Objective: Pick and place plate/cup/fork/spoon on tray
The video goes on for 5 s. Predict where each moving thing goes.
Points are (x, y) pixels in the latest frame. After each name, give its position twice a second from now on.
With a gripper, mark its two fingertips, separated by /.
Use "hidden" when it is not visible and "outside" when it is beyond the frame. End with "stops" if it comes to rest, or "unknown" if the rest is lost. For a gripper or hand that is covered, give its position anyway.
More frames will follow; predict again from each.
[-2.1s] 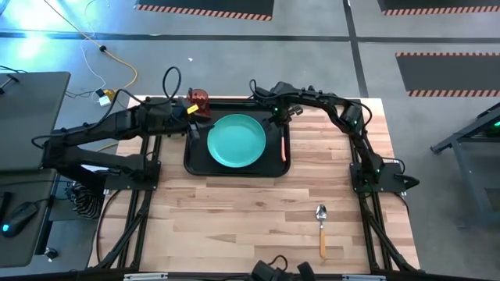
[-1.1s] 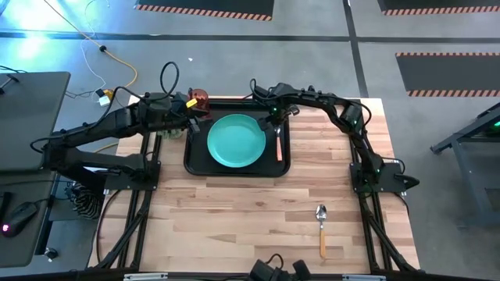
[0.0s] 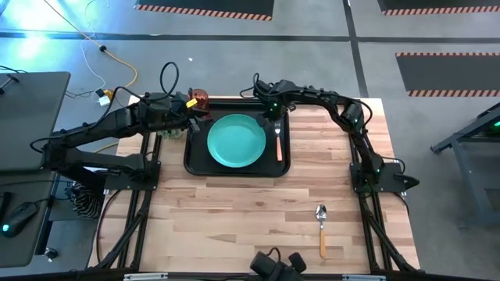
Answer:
robot's left gripper: (209, 113)/(212, 119) (209, 113)/(212, 119) (209, 113)/(212, 119) (209, 113)/(212, 119) (209, 113)/(212, 119) (209, 114)/(212, 120) (211, 121)/(214, 127) (212, 124)/(215, 131) (212, 125)/(215, 131) (214, 134)/(216, 139) (219, 148)/(221, 154)
robot's right gripper: (273, 121)/(273, 121) (271, 121)/(271, 121) (274, 121)/(274, 121) (274, 121)/(274, 121) (270, 114)/(270, 114) (271, 121)/(271, 121) (293, 143)/(293, 143) (312, 172)/(315, 172) (317, 200)/(325, 199) (321, 215)/(329, 215) (320, 226)/(328, 225)

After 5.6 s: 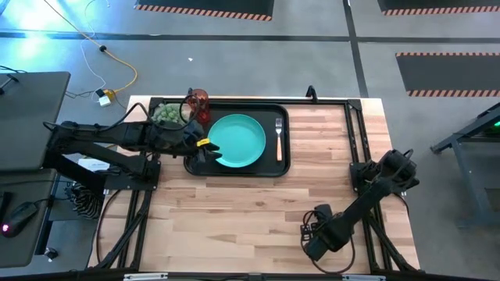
spoon with orange handle: hidden hidden hidden hidden (291, 192) (278, 173) (266, 144) (268, 123) (270, 122) (271, 131) (271, 138)
robot's left gripper: (219, 149)/(222, 155) (219, 149)/(221, 156) (219, 149)/(221, 156) (219, 149)/(221, 156) (219, 149)/(221, 155) (220, 144)/(222, 152) (219, 134)/(222, 142) (218, 125)/(221, 132) (216, 119)/(220, 126) stops
robot's right gripper: (320, 230)/(327, 229) (318, 232)/(324, 231) (319, 232)/(321, 231) (315, 230)/(316, 229) (296, 208)/(297, 208) (274, 175)/(275, 175) (264, 145)/(265, 145) (265, 116)/(266, 116) (269, 117)/(270, 118) (271, 130)/(272, 130) (270, 139)/(271, 139)

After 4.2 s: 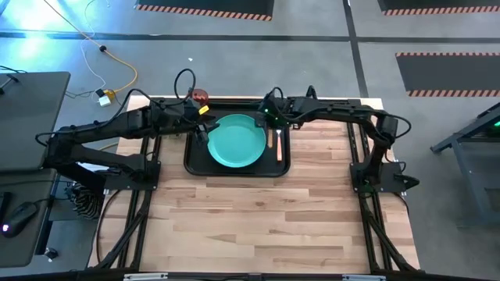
spoon with orange handle: (270, 126) (272, 134) (271, 140) stops
robot's left gripper: (216, 118)/(219, 124) (215, 117)/(219, 124) (215, 117)/(219, 124) (215, 117)/(219, 124) (215, 117)/(219, 124) (215, 117)/(219, 124) (215, 117)/(219, 124) (215, 117)/(219, 124) (216, 117)/(219, 124) (217, 105)/(221, 112) (213, 91)/(218, 98)
robot's right gripper: (269, 124)/(270, 124) (271, 134)/(272, 134) (270, 141)/(271, 141) (270, 142)/(271, 142) (270, 142)/(272, 142) (268, 142)/(273, 142) (269, 141)/(274, 141) (273, 136)/(278, 136) (285, 125)/(291, 124) (297, 102)/(303, 101) (299, 110)/(305, 110)

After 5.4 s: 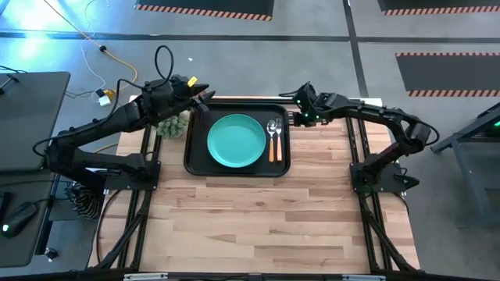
fork with pink handle: (279, 140) (279, 140) (279, 140) (279, 140) (279, 140) (281, 139) (284, 139) (287, 138) (290, 138) (294, 138) (296, 138)
spoon with orange handle: (271, 140) (271, 140) (271, 140) (271, 140) (271, 140) (273, 140) (276, 140) (279, 140) (283, 140) (286, 140) (288, 140)
black tray: (237, 140) (237, 140) (237, 140) (237, 140) (237, 140) (239, 140) (242, 139) (245, 139) (249, 139) (253, 139) (255, 139)
teal plate: (236, 140) (236, 140) (236, 140) (236, 140) (236, 140) (238, 140) (241, 140) (244, 140) (248, 140) (252, 140) (254, 140)
red translucent cup: (199, 105) (199, 105) (199, 105) (199, 105) (200, 105) (201, 105) (205, 105) (208, 105) (211, 105) (215, 105) (217, 105)
robot's right gripper: (294, 123)/(300, 123) (288, 128)/(294, 128) (288, 131)/(293, 131) (286, 133)/(291, 133) (286, 133)/(291, 133) (288, 133)/(290, 133) (292, 133)/(294, 133) (296, 134)/(298, 134) (302, 132)/(305, 132) stops

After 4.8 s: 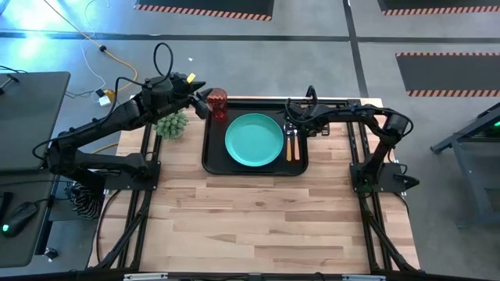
robot's left gripper: (206, 83)/(212, 89) (206, 83)/(212, 89) (206, 83)/(212, 89) (218, 104)/(221, 110) (200, 122)/(203, 129) (186, 134)/(188, 140) (196, 144)/(198, 151) stops
robot's right gripper: (303, 133)/(306, 133) (301, 133)/(306, 133) (300, 130)/(306, 130) (289, 114)/(294, 114) (278, 99)/(283, 97) (272, 95)/(276, 95) (264, 114)/(266, 111) (312, 108)/(314, 102) (324, 129)/(325, 124) (319, 154)/(318, 148) (315, 170)/(314, 165)

